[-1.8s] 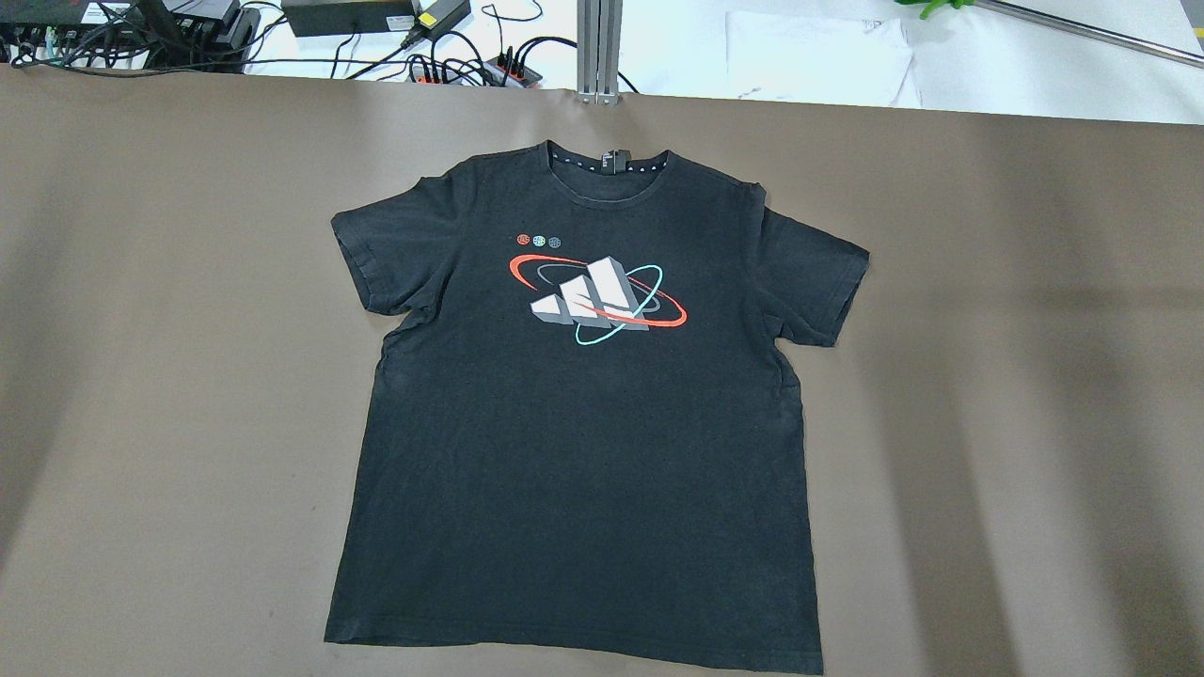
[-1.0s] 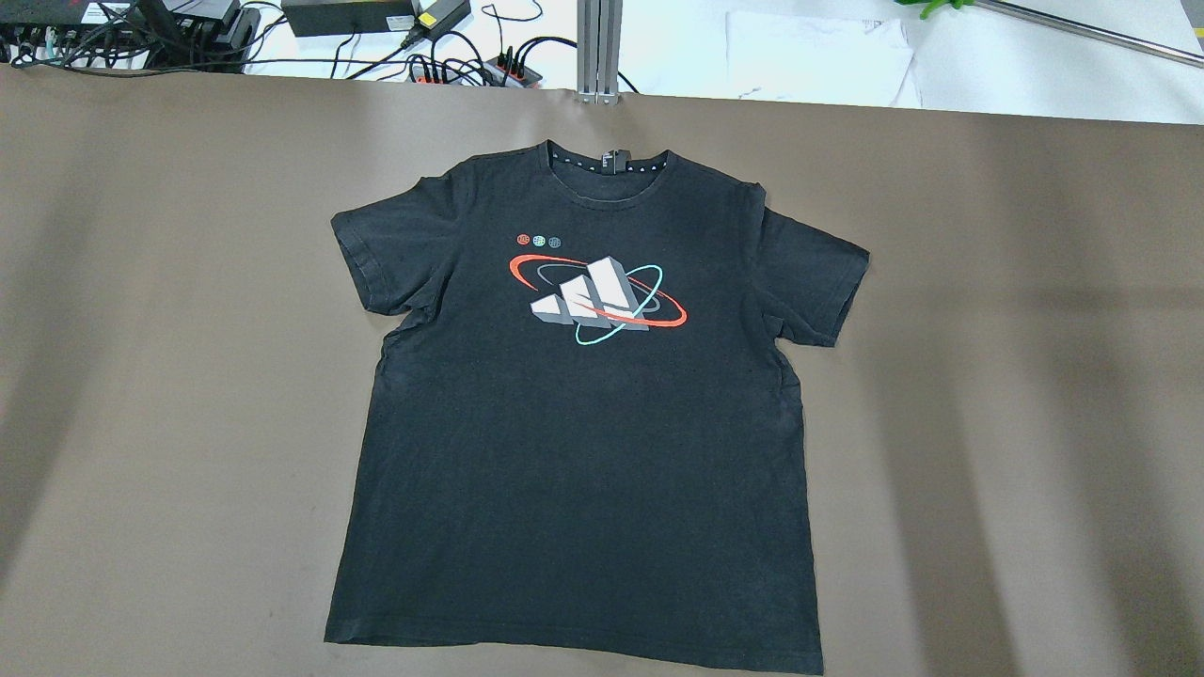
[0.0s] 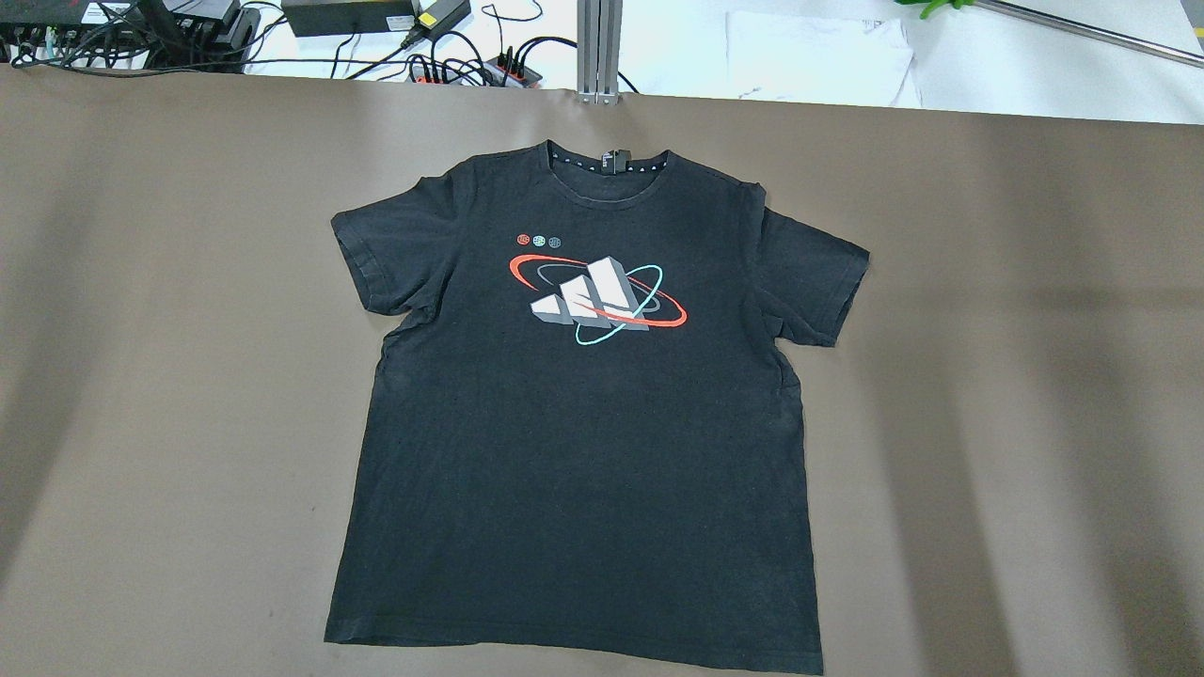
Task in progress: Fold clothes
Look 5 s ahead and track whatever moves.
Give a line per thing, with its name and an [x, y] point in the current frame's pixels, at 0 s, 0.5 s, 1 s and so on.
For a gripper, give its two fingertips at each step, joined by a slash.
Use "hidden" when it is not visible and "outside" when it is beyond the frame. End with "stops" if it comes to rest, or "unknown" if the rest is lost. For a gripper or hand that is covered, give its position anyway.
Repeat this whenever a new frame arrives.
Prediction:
robot's left gripper: outside outside [104, 164]/[170, 190] [273, 180]/[333, 188] [316, 177]/[372, 181] stops
robot's right gripper: outside outside [1168, 209]/outside [1022, 198]/[1084, 185] [917, 206]/[975, 200] [863, 224]/[919, 219] [851, 240]/[907, 235] [845, 253]/[900, 246] [843, 263]/[895, 257] [850, 264]/[860, 263] [832, 232]/[834, 232]

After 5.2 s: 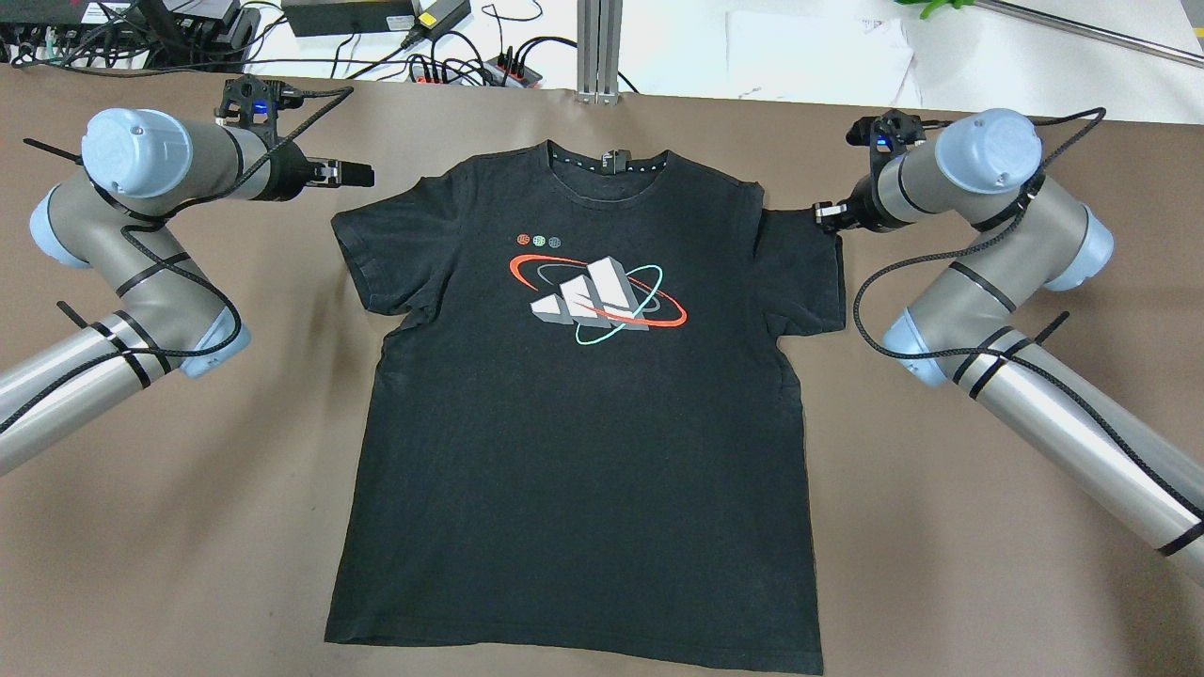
robot's left gripper: [317, 175]/[373, 178] [314, 177]/[370, 180] [310, 176]/[366, 179] [309, 175]/[366, 178] [307, 175]/[364, 178] [312, 202]/[366, 207] [334, 233]/[388, 242] [335, 221]/[384, 232] [356, 223]/[371, 227] [393, 200]/[396, 200] [440, 190]/[443, 190]
robot's right gripper: [803, 217]/[805, 217] [712, 240]/[714, 240] [684, 238]/[686, 238] [683, 232]/[701, 232] [670, 218]/[727, 220] [675, 196]/[736, 201] [687, 187]/[748, 195] [690, 189]/[751, 197] stops

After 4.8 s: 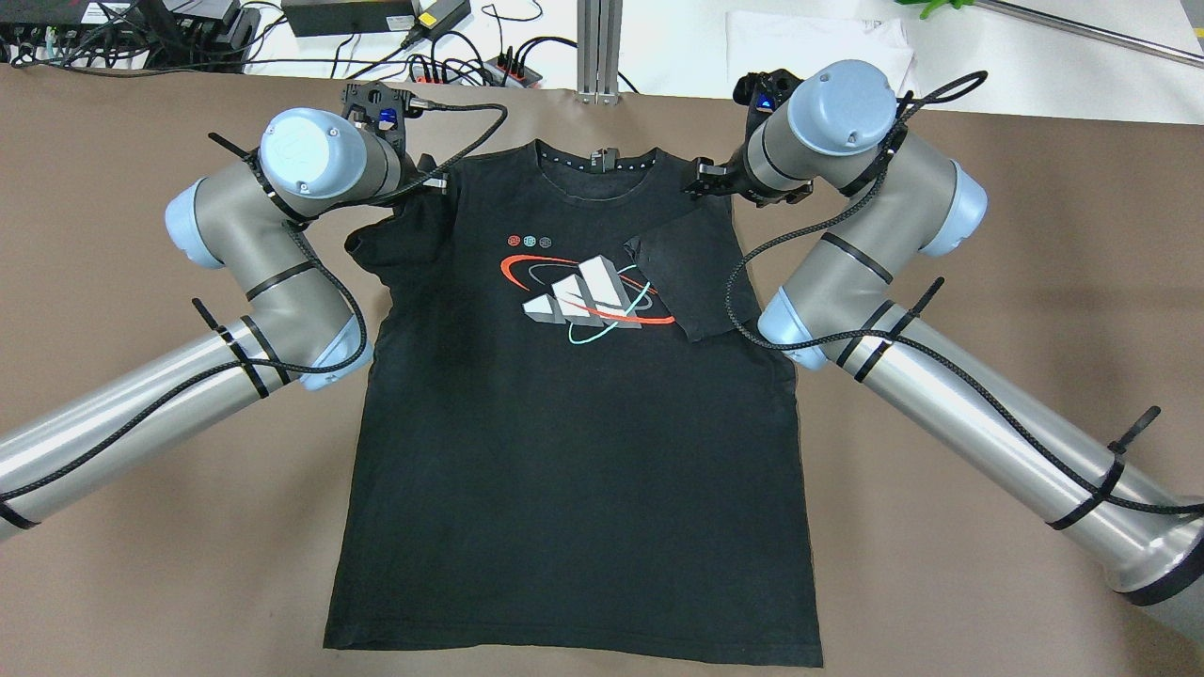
robot's left gripper: [417, 186]/[419, 186] [463, 205]/[465, 205] [493, 222]/[495, 222] [506, 222]/[508, 221] [485, 216]/[527, 211] [470, 213]/[531, 207] [482, 222]/[530, 217] [497, 236]/[523, 234] [518, 233]/[522, 232] [534, 225]/[535, 225] [527, 223]/[552, 220]

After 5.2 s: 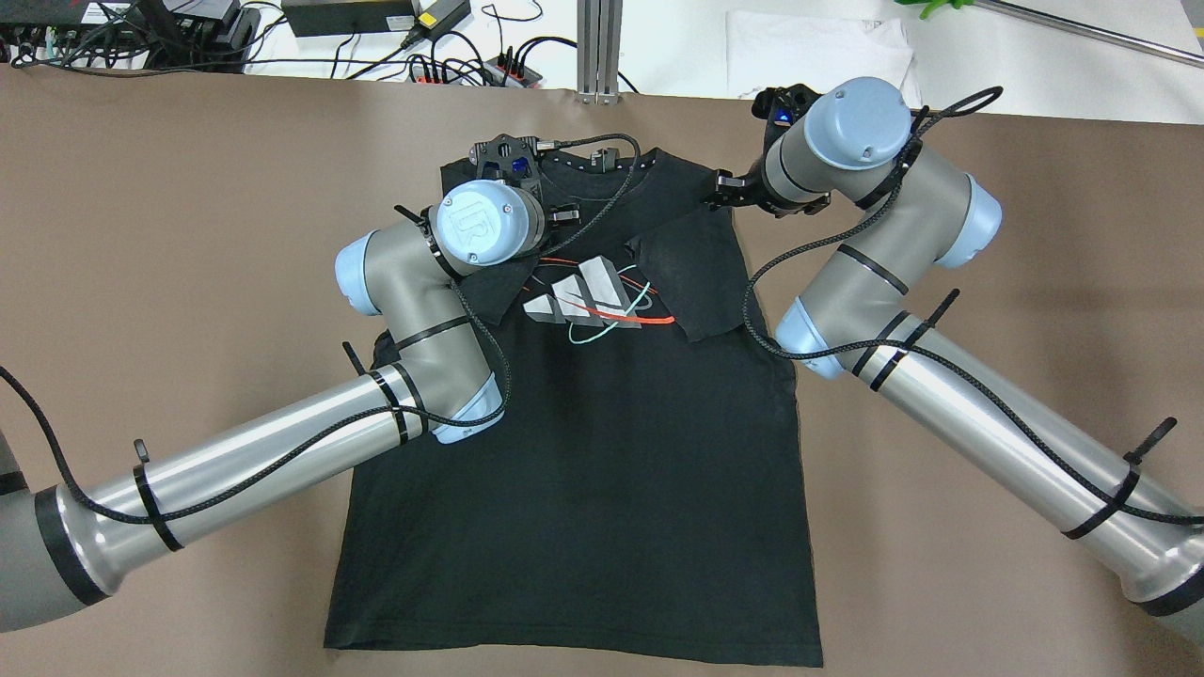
robot's left gripper: [519, 221]/[569, 215] [515, 234]/[576, 223] [432, 298]/[492, 283] [332, 359]/[391, 335] [264, 387]/[319, 351] [308, 457]/[364, 426] [343, 568]/[404, 552] [324, 591]/[386, 580] [317, 592]/[379, 582] stops
robot's right gripper: [716, 202]/[776, 209] [720, 223]/[781, 234] [760, 306]/[821, 324] [788, 369]/[850, 387] [791, 423]/[849, 434] [910, 508]/[959, 514] [931, 552]/[974, 562] [872, 613]/[918, 617] [806, 638]/[855, 642] [786, 637]/[837, 641] [771, 642]/[817, 645]

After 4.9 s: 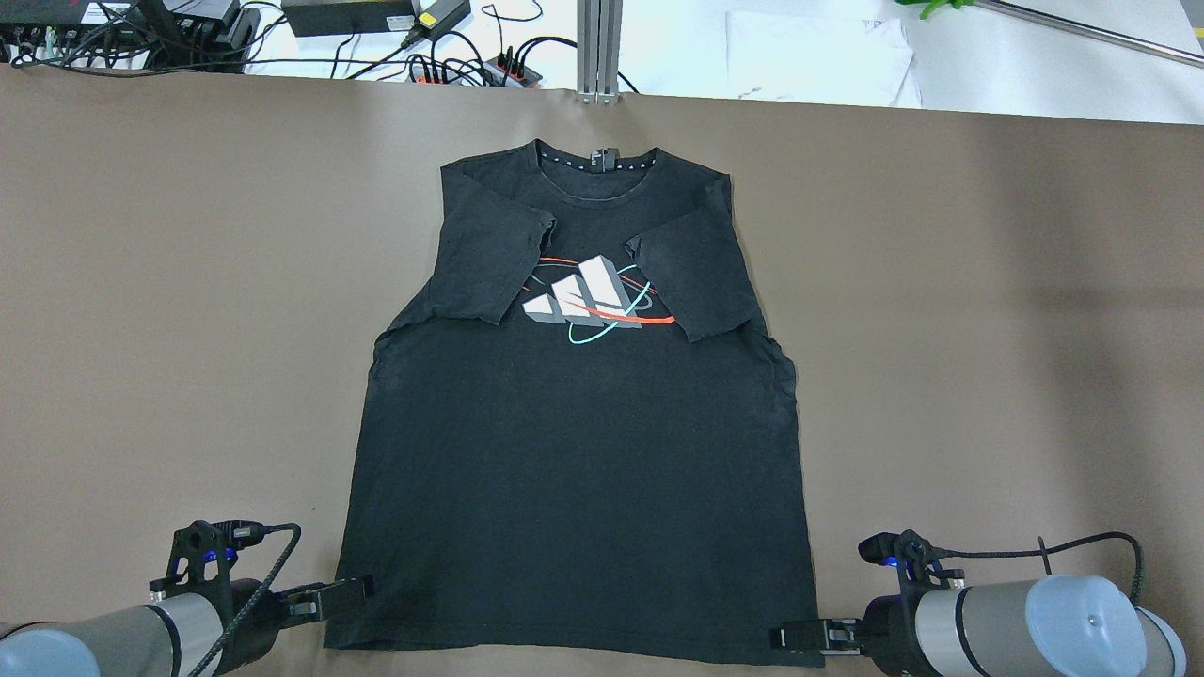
robot's left gripper: [312, 592]/[375, 583] [314, 593]/[376, 584] [316, 598]/[376, 589] [319, 637]/[374, 633] [325, 644]/[376, 641] [339, 629]/[374, 626] [380, 616]/[381, 615] [375, 590]/[375, 590] [347, 580]/[375, 576] [317, 585]/[374, 578] [322, 603]/[379, 599]
robot's right gripper: [772, 640]/[821, 644] [783, 645]/[800, 646] [788, 645]/[789, 645] stops

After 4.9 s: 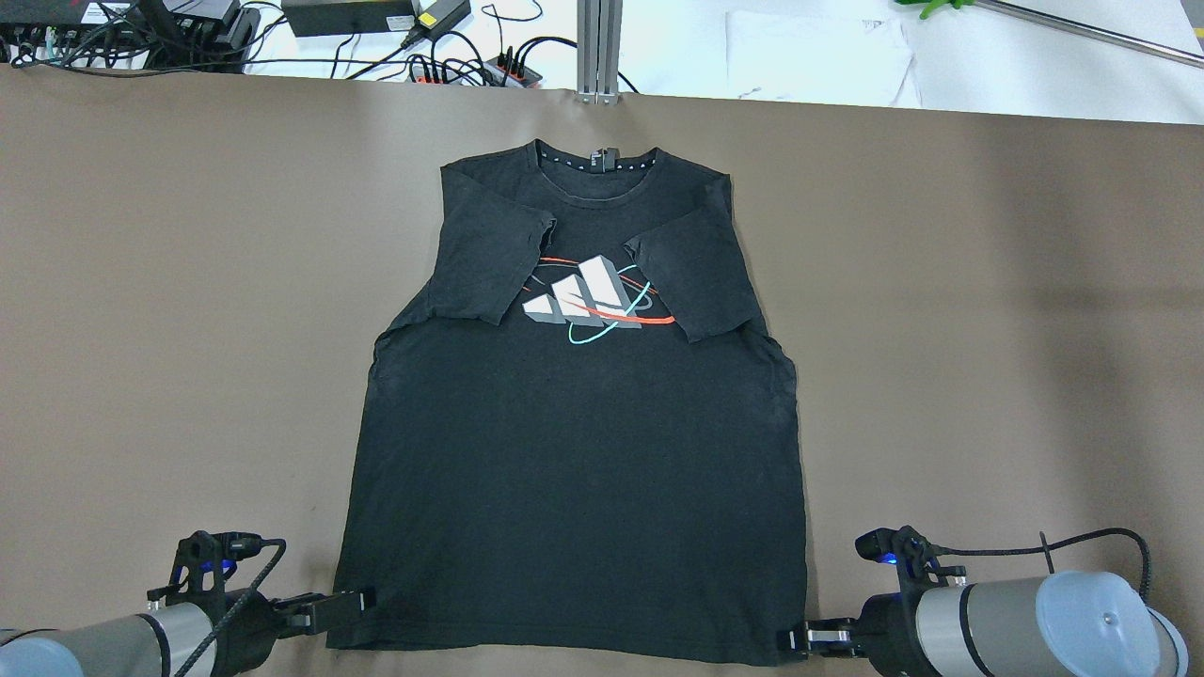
black printed T-shirt: [581, 419] [581, 419] [581, 419] [582, 420] [581, 425] [579, 446] [591, 493] [592, 491] [594, 461] [595, 421] [599, 399]
robot's left gripper: [321, 599]/[377, 593] [324, 619]/[381, 617] [332, 624]/[383, 622] [361, 623]/[368, 623] [360, 637]/[361, 637] [358, 674]/[359, 674] outside [324, 640]/[325, 640] [335, 534]/[337, 533] [349, 417]/[350, 416] [370, 349]/[372, 348]
robot's right gripper: [780, 642]/[781, 642] [780, 641]/[781, 641] [781, 640]/[782, 640] [782, 639]/[784, 639] [788, 640]/[789, 640] outside outside [857, 615]/[858, 615] [833, 473]/[835, 474] [837, 385]/[838, 386] [846, 312]/[847, 313]

